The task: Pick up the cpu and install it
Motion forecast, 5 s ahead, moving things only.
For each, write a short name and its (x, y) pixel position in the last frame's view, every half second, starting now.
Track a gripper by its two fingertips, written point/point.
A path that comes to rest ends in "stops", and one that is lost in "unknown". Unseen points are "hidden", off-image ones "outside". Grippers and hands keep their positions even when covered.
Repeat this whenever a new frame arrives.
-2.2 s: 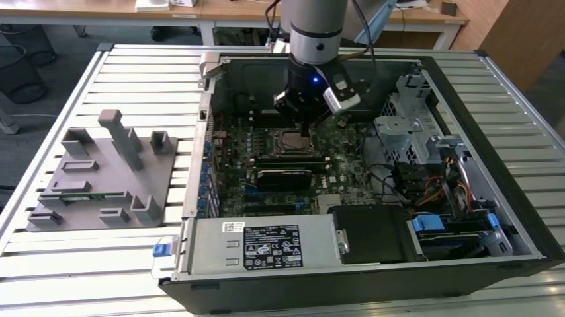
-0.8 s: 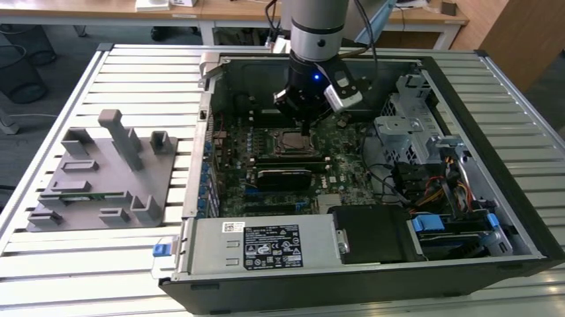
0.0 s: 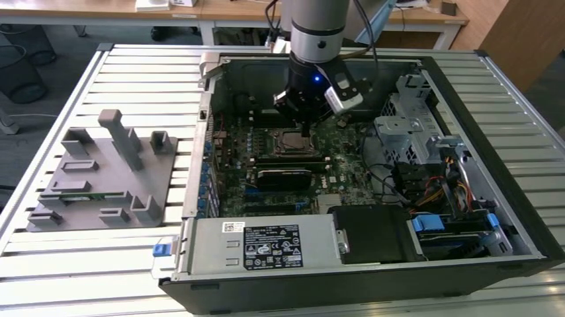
gripper: (303, 139)/(303, 139) (304, 139)/(303, 139) (304, 137)/(303, 137) (302, 137)/(301, 137) (302, 139)/(301, 139) (302, 141)/(302, 141) (299, 142)/(299, 142) (297, 142)/(297, 142) (296, 144)/(296, 144) (295, 146)/(295, 146) (295, 149)/(295, 149)

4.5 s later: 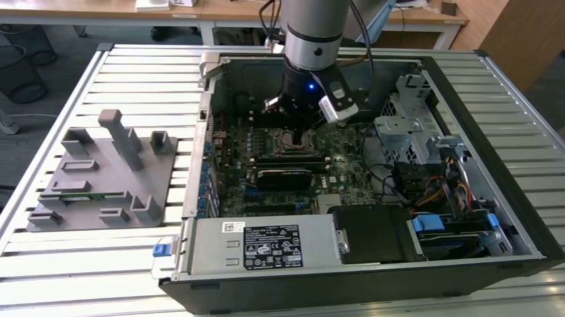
gripper: (295, 146)/(295, 146) (295, 149)/(295, 149) (293, 150)/(293, 150) (291, 151)/(291, 151) (290, 154)/(290, 154) (290, 154)/(289, 154) (289, 155)/(289, 156) (287, 156)/(287, 156) (285, 156)/(285, 156) stops

